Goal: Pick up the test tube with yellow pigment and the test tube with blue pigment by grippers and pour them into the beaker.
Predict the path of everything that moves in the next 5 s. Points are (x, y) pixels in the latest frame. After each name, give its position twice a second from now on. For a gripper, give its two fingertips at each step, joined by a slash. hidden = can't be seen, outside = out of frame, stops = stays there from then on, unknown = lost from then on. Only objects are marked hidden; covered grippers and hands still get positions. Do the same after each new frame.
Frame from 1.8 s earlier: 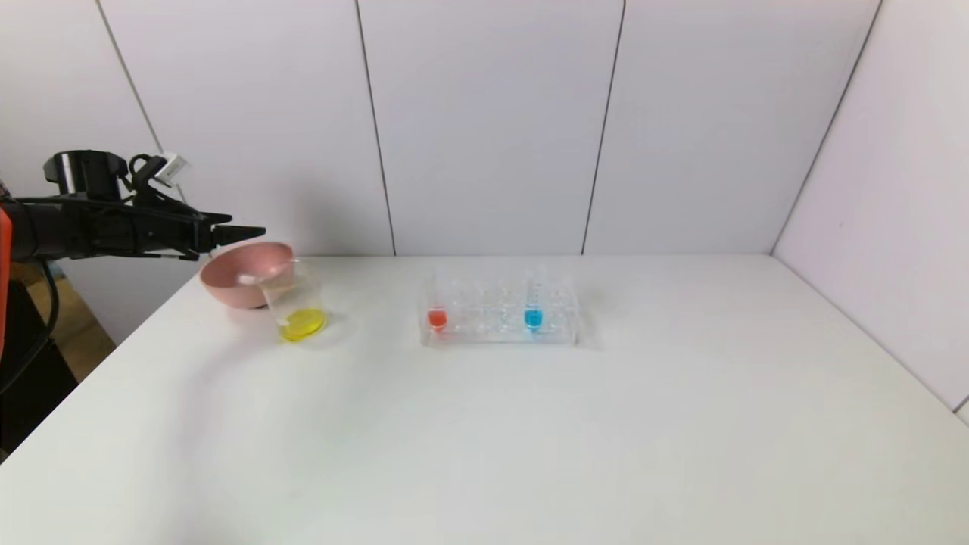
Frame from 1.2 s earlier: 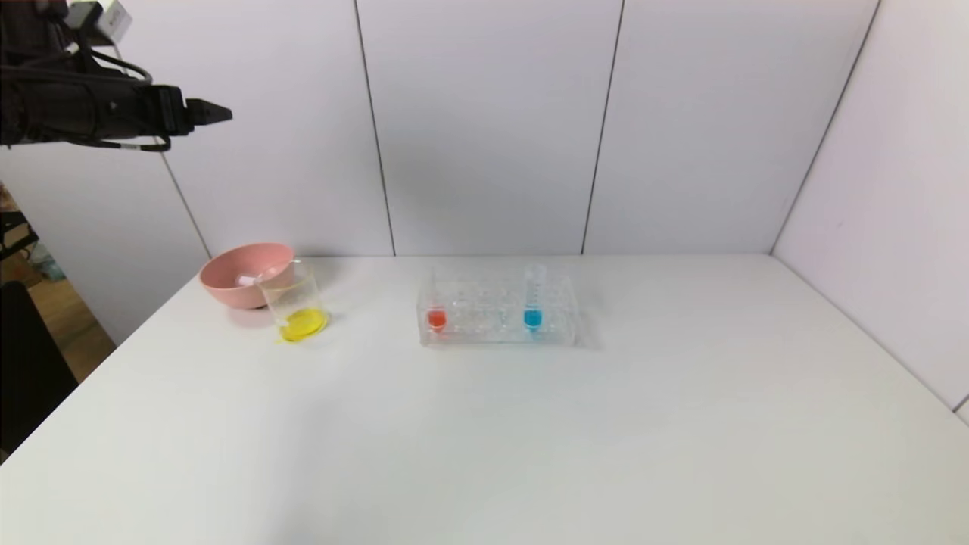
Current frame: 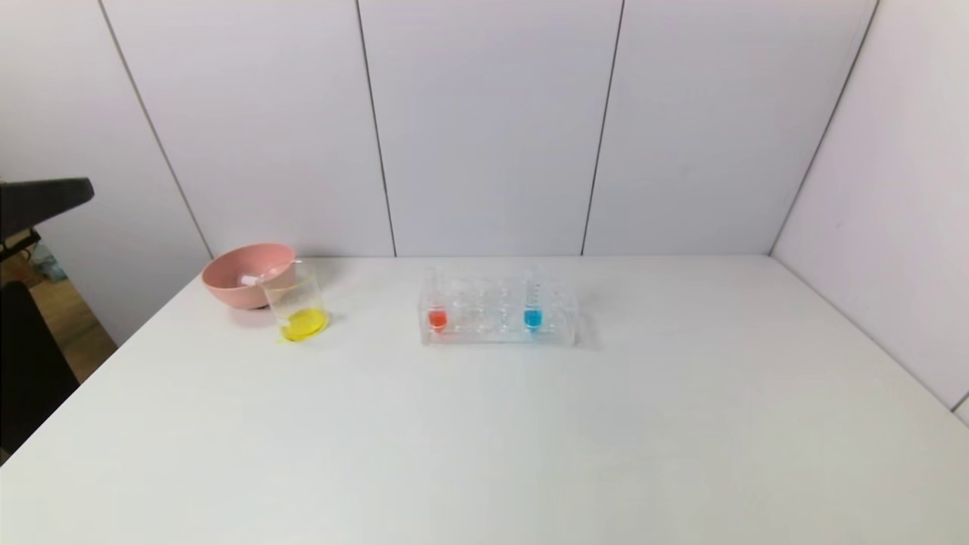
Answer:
robot's left gripper: outside/(81, 190) (16, 189)/(116, 182) (168, 159)/(266, 139) (312, 192)/(406, 184) (409, 231)/(497, 231) (467, 270)/(546, 270) (494, 288)/(566, 289) (494, 289)/(561, 289) (495, 289)/(559, 292) (498, 288)/(560, 293) (517, 286)/(544, 288)

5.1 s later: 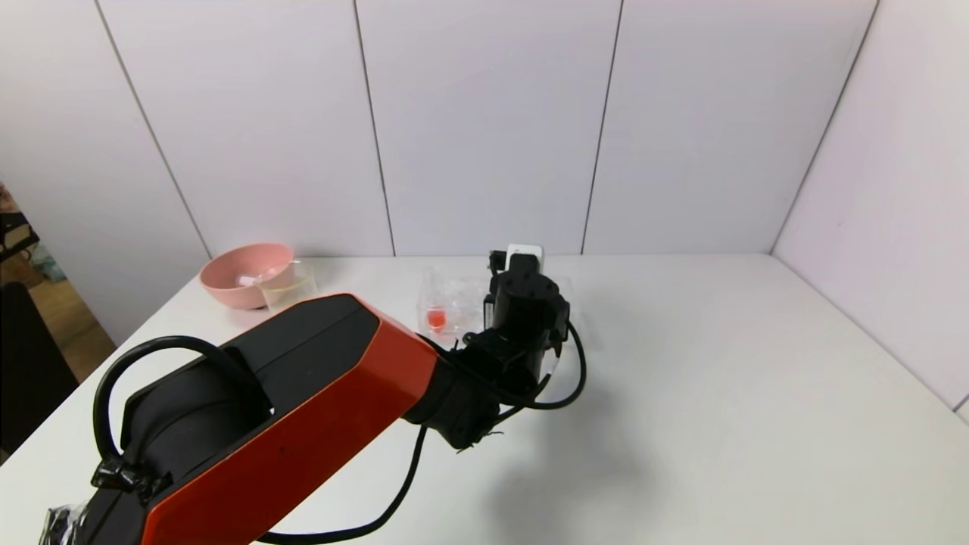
test tube with blue pigment: hidden hidden hidden hidden hidden hidden hidden (318, 211) (240, 207) (211, 212) (207, 220)
robot's left gripper: (523, 286)/(539, 287) (523, 285)/(537, 286) (524, 279)/(538, 280) (525, 263)/(539, 264) (531, 243)/(546, 244) (509, 226)/(526, 228) (407, 209)/(424, 209) (300, 199)/(317, 197) (214, 196)/(232, 194) (194, 199)/(212, 196) (191, 212)/(209, 210)

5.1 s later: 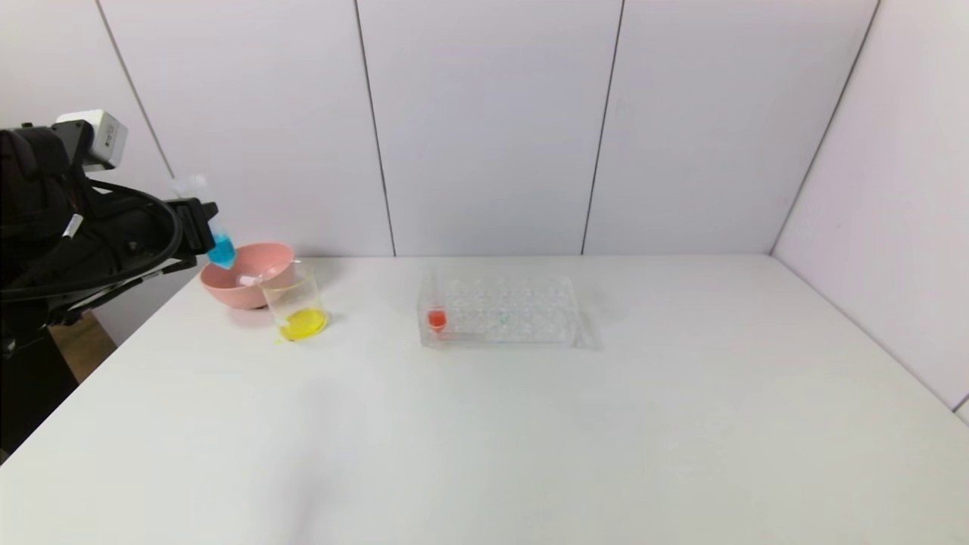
test tube with blue pigment: (206, 221) (200, 225) (191, 232) (195, 219) (195, 233) (199, 238) (202, 242) (206, 246) (209, 249) (213, 251) (222, 252)
robot's left gripper: (191, 212)/(209, 210) (184, 213)/(202, 211) (177, 220)/(194, 220) (187, 208)/(201, 212) (191, 217)/(202, 225) (198, 229)/(207, 239) (203, 235)/(208, 247) (210, 233)/(212, 246) (214, 238)/(215, 252) (218, 240)/(218, 253) (226, 240)/(225, 253)

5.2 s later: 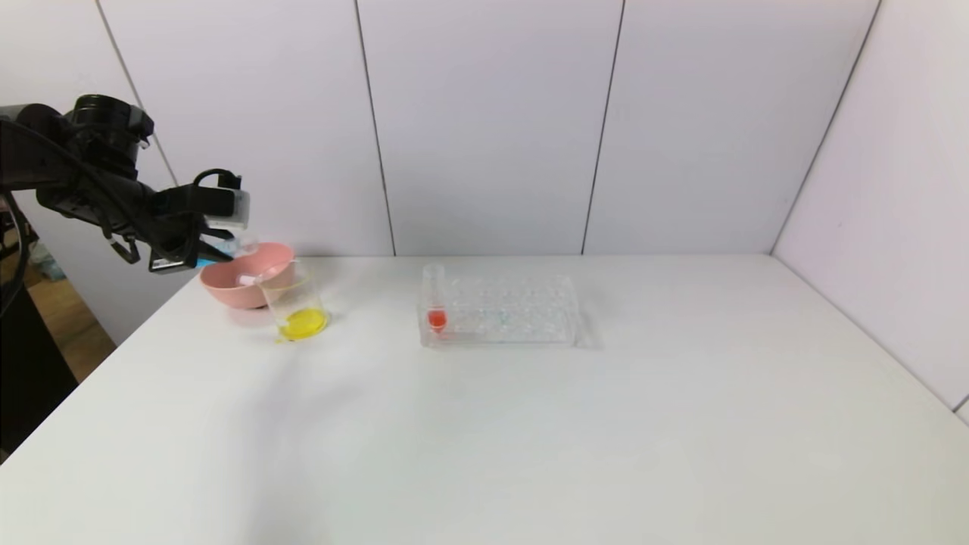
test tube with blue pigment: (226, 253) (227, 250) (229, 248) (231, 247) (232, 247) (233, 245) (234, 244) (236, 244) (237, 243) (234, 236) (227, 227)
robot's left gripper: (229, 241)/(228, 254) (234, 240)/(232, 253) (234, 241)/(231, 254) (235, 239)/(231, 253) (237, 239)/(233, 252) (238, 238)/(233, 252) (239, 239)/(234, 252) (239, 239)/(234, 252) (241, 235)/(235, 248) (242, 234)/(235, 247) (238, 219)/(238, 233)

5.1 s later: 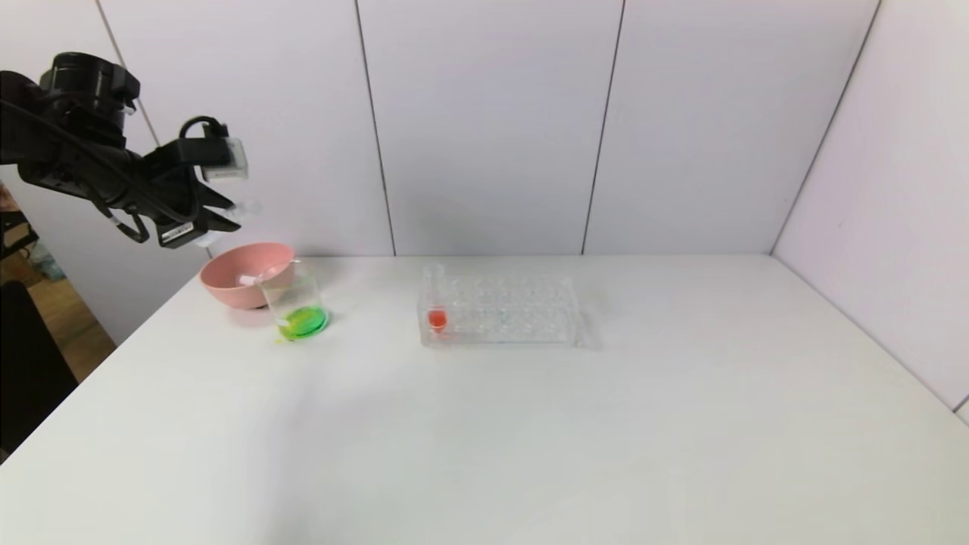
test tube with blue pigment: (226, 224) (230, 187) (228, 209) (249, 256) (256, 266) (255, 274) stops
robot's left gripper: (232, 211)/(235, 224) (224, 170)/(233, 174) (216, 194)/(226, 196) (220, 211)/(239, 213) (194, 187)/(240, 194) (95, 89)/(159, 95) outside outside outside outside outside

